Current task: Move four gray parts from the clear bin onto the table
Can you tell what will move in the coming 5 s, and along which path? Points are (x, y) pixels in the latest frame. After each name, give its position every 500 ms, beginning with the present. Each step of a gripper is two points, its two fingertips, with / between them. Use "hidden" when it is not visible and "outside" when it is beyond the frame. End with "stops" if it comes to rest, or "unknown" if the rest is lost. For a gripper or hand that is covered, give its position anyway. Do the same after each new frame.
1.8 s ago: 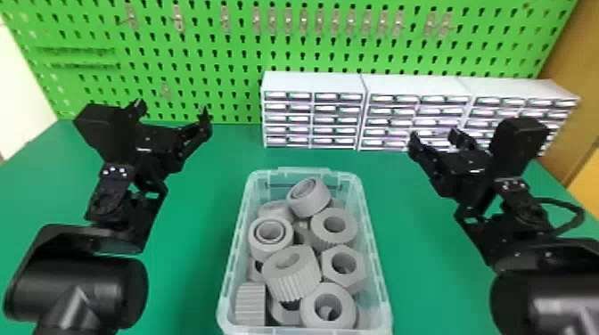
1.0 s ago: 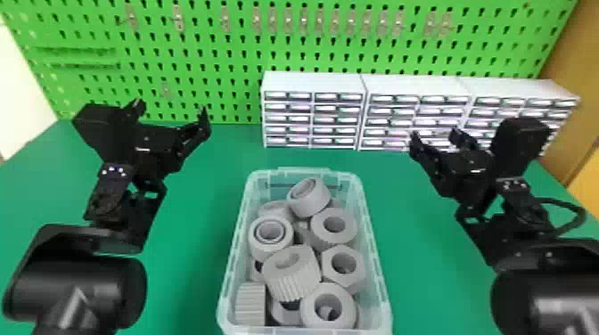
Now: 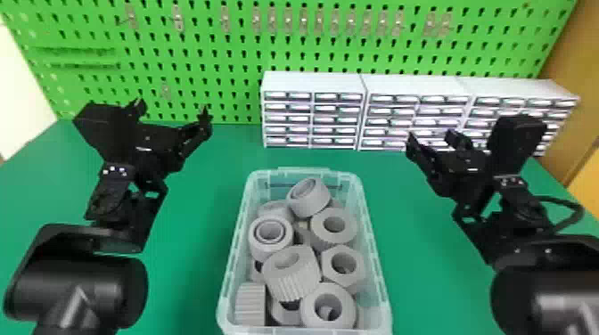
robot's right gripper: (412, 131)/(446, 129) (395, 142)/(427, 139) (365, 154)/(395, 149) (325, 166)/(354, 156) (311, 195)/(339, 183) (313, 226)/(339, 215) (311, 233)/(337, 221) (311, 234)/(337, 221) (311, 230)/(337, 216) (293, 227)/(317, 211) (282, 221)/(304, 205)

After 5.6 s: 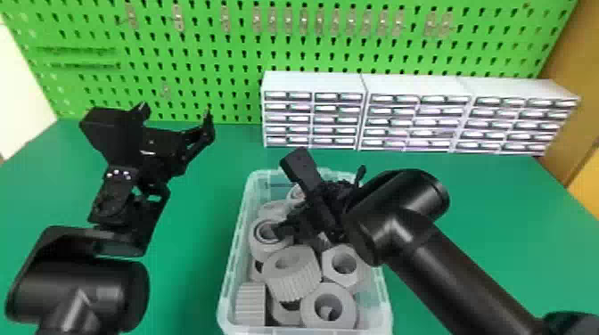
gray ball bearing: (271, 239) (271, 239) (270, 240) (270, 243) (269, 243) (269, 235) (270, 199) (323, 162) (367, 191) (407, 236) (438, 273)
robot's right gripper: (273, 225)/(294, 208) (269, 225)/(290, 208) (269, 227)/(289, 210) (267, 231)/(287, 214) (268, 230)/(284, 217) (269, 220)/(276, 212) (271, 187)/(279, 180) (322, 142)/(332, 135) (417, 166)/(429, 163) (448, 221)/(460, 219) (447, 264)/(459, 262)

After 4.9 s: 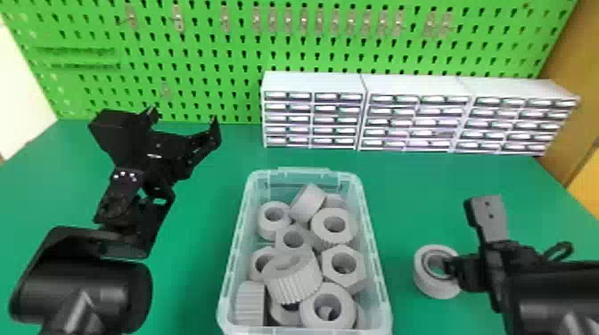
gray ball bearing: (438, 271) (436, 279) (434, 283) stops
robot's right gripper: (448, 259)/(460, 258) (445, 270)/(456, 268) (440, 271)/(461, 270) (437, 269)/(465, 266) (434, 233)/(464, 229) (413, 201)/(443, 195) (386, 174)/(415, 165) (359, 167)/(388, 155) (345, 174)/(373, 161) (337, 190)/(364, 176) (335, 197)/(361, 181)

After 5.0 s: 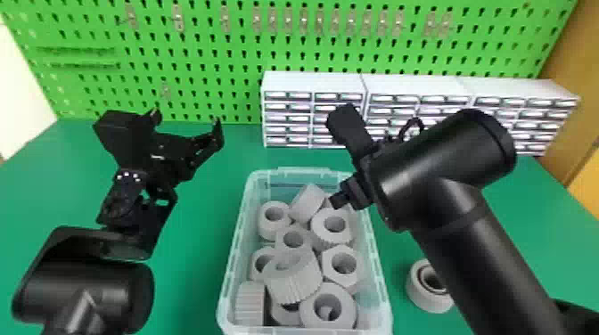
robot's right gripper: (335, 197)/(361, 181) (335, 197)/(361, 182) (336, 200)/(362, 185) (330, 208)/(356, 194) (321, 223)/(346, 209) (315, 229)/(338, 216) (311, 235)/(334, 223) (310, 237)/(333, 226) (308, 236)/(330, 225) (313, 233)/(321, 228) (312, 226)/(321, 221)

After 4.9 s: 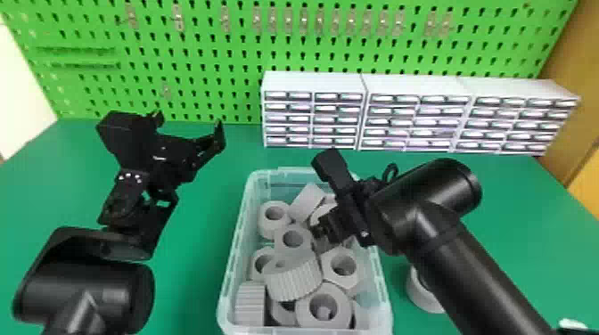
gray gear: (332, 228) (328, 204) (351, 182) (403, 177) (433, 193) (438, 220) (433, 233) (433, 242) (435, 247) stops
robot's right gripper: (313, 228)/(321, 223) (302, 203)/(311, 198) (323, 181)/(333, 175) (383, 170)/(394, 166) (421, 187)/(432, 184) (417, 213)/(428, 211) (411, 227)/(421, 225) (413, 235)/(423, 234) (415, 241)/(425, 239) (414, 240)/(433, 237) (410, 233)/(434, 228)

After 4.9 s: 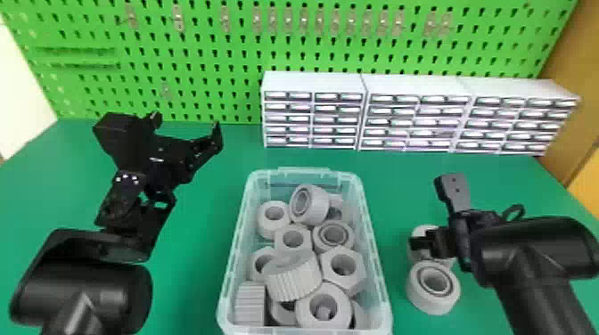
robot's right gripper: (411, 239)/(434, 235) (403, 203)/(430, 197) (371, 184)/(398, 175) (337, 192)/(363, 179) (331, 201)/(356, 187) (331, 199)/(357, 184) (329, 199)/(354, 183) (326, 200)/(351, 184) (325, 200)/(349, 183) (318, 197)/(340, 180) (307, 195)/(327, 178)

